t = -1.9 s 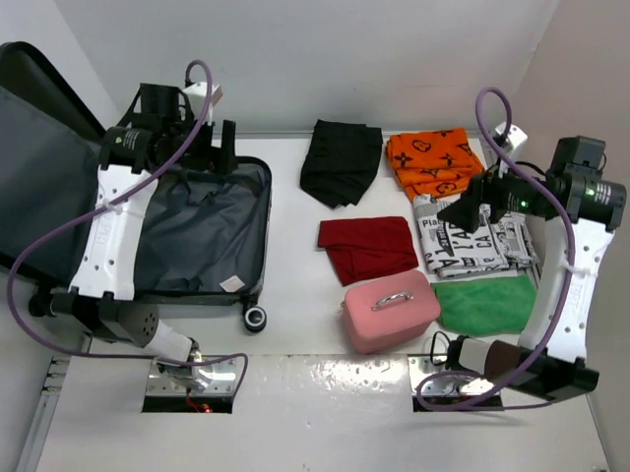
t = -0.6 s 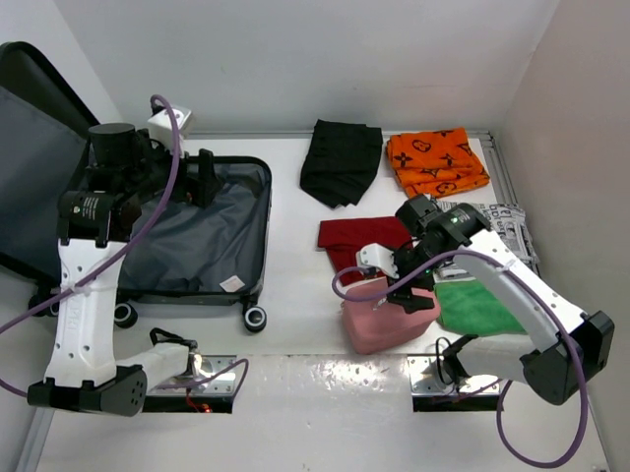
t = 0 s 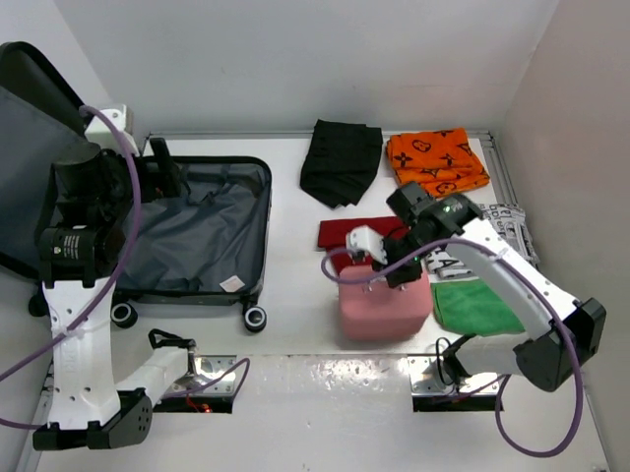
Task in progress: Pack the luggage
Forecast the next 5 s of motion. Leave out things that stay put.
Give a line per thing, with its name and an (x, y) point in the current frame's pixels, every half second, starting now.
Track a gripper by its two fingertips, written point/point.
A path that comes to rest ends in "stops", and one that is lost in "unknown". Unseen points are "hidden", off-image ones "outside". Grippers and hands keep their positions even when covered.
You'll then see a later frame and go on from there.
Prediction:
pink vanity case: (385, 302) (308, 205) (242, 183) (197, 200) (191, 208) (190, 209) (190, 209) (188, 207) (178, 199) (165, 197) (159, 206)
robot's left gripper: (132, 169)/(177, 167) (90, 173)/(130, 159) (56, 179)/(90, 154) (47, 186)/(76, 157) (88, 187)/(127, 168) (166, 217)/(185, 214) (179, 200)/(196, 197) (193, 194)/(194, 194) (178, 174)/(178, 174) (158, 183)/(159, 183) (143, 187)/(159, 191)
robot's right gripper: (389, 284)/(389, 283) (332, 199)/(332, 198) (240, 169)/(241, 169) (193, 182)/(194, 183) (183, 176)/(194, 186) (235, 138)/(251, 148) (308, 145)/(325, 151) (317, 146)/(331, 152) (318, 146)/(330, 151) (315, 146)/(327, 151) (313, 152)/(326, 157)

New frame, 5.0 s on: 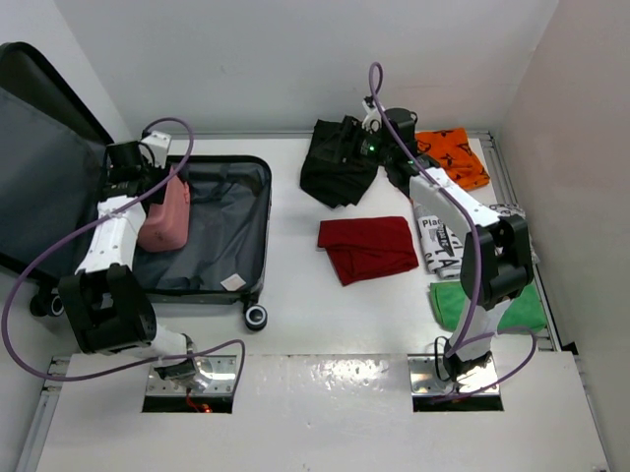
dark red cloth: (368, 248) (368, 248) (368, 248) (368, 248) (365, 243) (333, 238) (248, 199) (204, 237) (165, 252) (153, 270) (151, 274)
robot's left gripper: (141, 186)/(160, 190) (131, 129)/(170, 140) (148, 137)/(187, 149) (146, 143)/(184, 153) (128, 146)/(168, 151) (96, 166)/(132, 156) (77, 166)/(110, 149) (72, 157)/(103, 137) (88, 169)/(119, 153) (93, 172)/(124, 161) (146, 213)/(148, 213)
robot's right gripper: (313, 152)/(326, 157) (323, 166)/(343, 164) (368, 266)/(380, 240) (366, 274)/(371, 245) (361, 262)/(365, 241) (326, 229)/(327, 227) (242, 207)/(243, 205) (198, 250)/(199, 248) (163, 262)/(166, 258) (195, 279)/(204, 267) (276, 177)/(280, 176)

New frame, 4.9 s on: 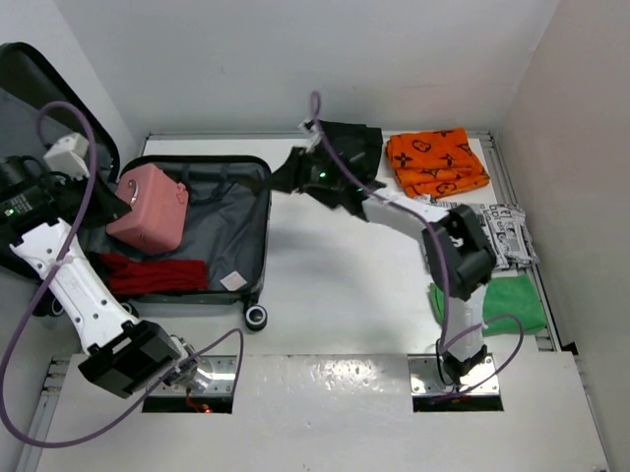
pink vanity case: (148, 208) (148, 208) (148, 208) (148, 208) (148, 208) (148, 208) (148, 208) (148, 208) (148, 208) (148, 208) (161, 206)
dark red cloth: (151, 274) (151, 274) (151, 274) (151, 269) (151, 268) (151, 267) (151, 267) (151, 267) (151, 267) (151, 267) (165, 267)
black garment: (342, 162) (342, 162) (342, 162) (342, 162) (342, 162) (342, 162) (344, 160) (341, 146) (264, 191) (199, 246) (218, 245)
robot's left gripper: (131, 206)/(132, 206) (169, 264)/(172, 264) (150, 287)/(152, 288) (129, 271)/(145, 281) (97, 157)/(139, 176) (128, 151)/(163, 154) (121, 149)/(158, 149) (124, 151)/(160, 149) (114, 162)/(151, 158) (97, 171)/(135, 165) (123, 165)/(158, 166)
robot's right gripper: (259, 186)/(263, 184) (306, 194)/(312, 194) (330, 190)/(338, 190) (333, 188)/(344, 188) (363, 169)/(386, 171) (318, 189)/(336, 169) (321, 179)/(332, 165) (337, 160)/(337, 160) (241, 150)/(241, 150) (191, 259)/(191, 259) (232, 245)/(247, 231)

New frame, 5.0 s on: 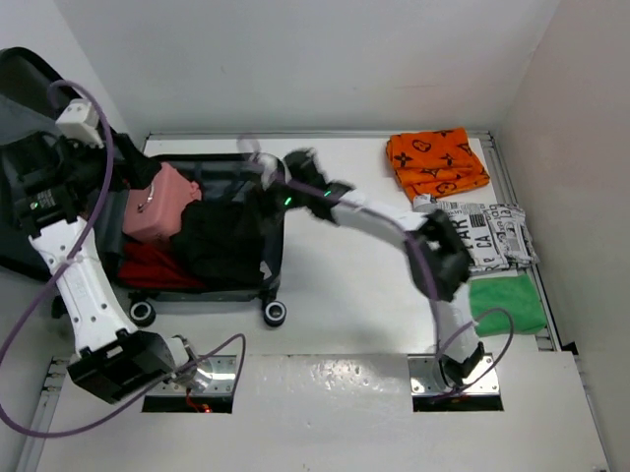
orange patterned cloth: (436, 163) (436, 163) (437, 163) (438, 163) (411, 158) (345, 154) (248, 174) (237, 210) (232, 226) stops
robot's left gripper: (130, 162)/(163, 164) (209, 138)/(238, 146) (188, 133)/(223, 140) (181, 136)/(217, 142) (180, 139)/(215, 143) (163, 149)/(198, 151) (143, 155)/(180, 155) (140, 166)/(176, 168) (198, 206)/(219, 217) (227, 250)/(243, 259) (205, 164)/(239, 180)
robot's right gripper: (236, 231)/(251, 217) (357, 131)/(387, 122) (379, 163)/(406, 151) (399, 174)/(424, 160) (411, 174)/(411, 174) (340, 124)/(342, 124) (230, 195)/(231, 194) (235, 263)/(236, 259) (261, 231)/(272, 205) (355, 181)/(382, 167) (402, 238)/(431, 225)

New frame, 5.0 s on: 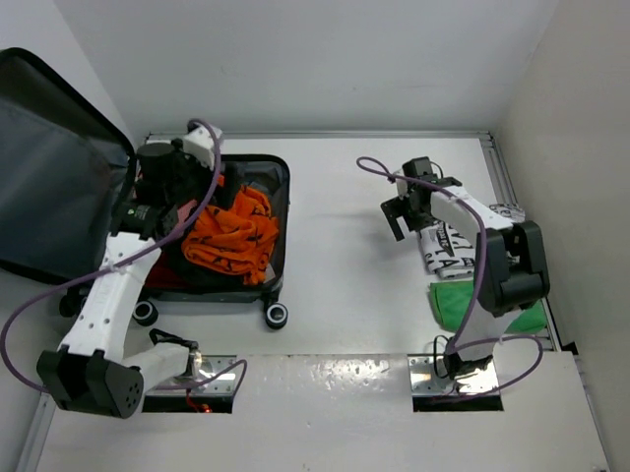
orange patterned cloth: (230, 227) (230, 227) (230, 227) (230, 227) (227, 233) (225, 244) stops
newspaper-print cloth: (474, 237) (474, 237) (442, 201) (326, 177) (236, 178) (221, 207) (228, 221) stops
green towel: (488, 305) (488, 305) (488, 305) (488, 305) (488, 305) (488, 305) (488, 305) (488, 305) (488, 305) (482, 305) (462, 274)
robot's left gripper: (207, 170)/(241, 186) (187, 157)/(225, 168) (168, 164)/(207, 170) (147, 171)/(187, 172) (133, 179)/(173, 176) (130, 185)/(171, 183) (175, 193)/(206, 198) (185, 184)/(217, 198) (180, 171)/(215, 183) (182, 173)/(216, 182) (179, 170)/(214, 178)
robot's right gripper: (401, 237)/(430, 224) (428, 241)/(442, 236) (420, 193)/(420, 193) (321, 132)/(321, 132) (216, 201)/(216, 201) (227, 250)/(227, 249) (228, 272)/(229, 247) (351, 179)/(372, 162) (455, 317)/(490, 313) (461, 314)/(496, 314) (462, 316)/(463, 316)

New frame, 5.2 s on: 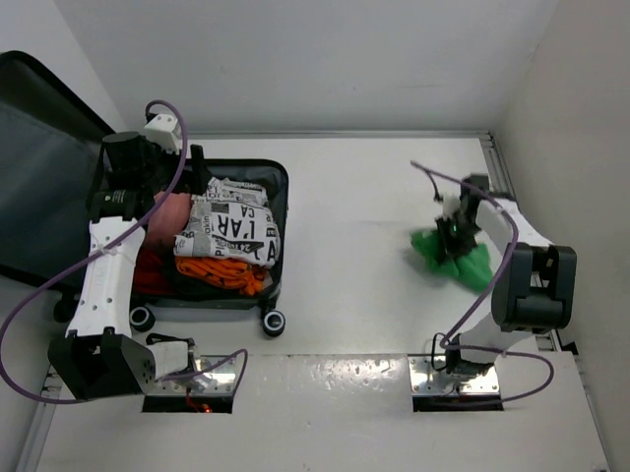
green towel: (454, 258) (304, 128) (234, 183) (228, 193) (225, 189) (227, 188) (229, 188) (233, 187) (240, 188) hidden hidden
wheeled suitcase with astronaut print: (138, 205) (138, 205) (138, 205) (138, 205) (138, 205) (138, 205) (140, 204) (149, 201) (178, 227) (193, 228) (193, 228)
robot's left gripper: (176, 167)/(211, 174) (148, 165)/(188, 167) (90, 143)/(136, 134) (13, 131)/(70, 111) outside/(17, 108) outside outside (58, 81)/(82, 87) (227, 5)/(260, 21) (24, 67)/(82, 44) (69, 199)/(110, 176)
robot's right gripper: (442, 261)/(444, 261) (299, 122)/(301, 121) (228, 197)/(229, 196) (234, 212)/(249, 200) (231, 184)/(246, 165) (246, 181)/(262, 166) (254, 173)/(270, 162) (287, 158)/(302, 157) (304, 164)/(322, 166) (319, 212)/(332, 210) (237, 224)/(247, 202)

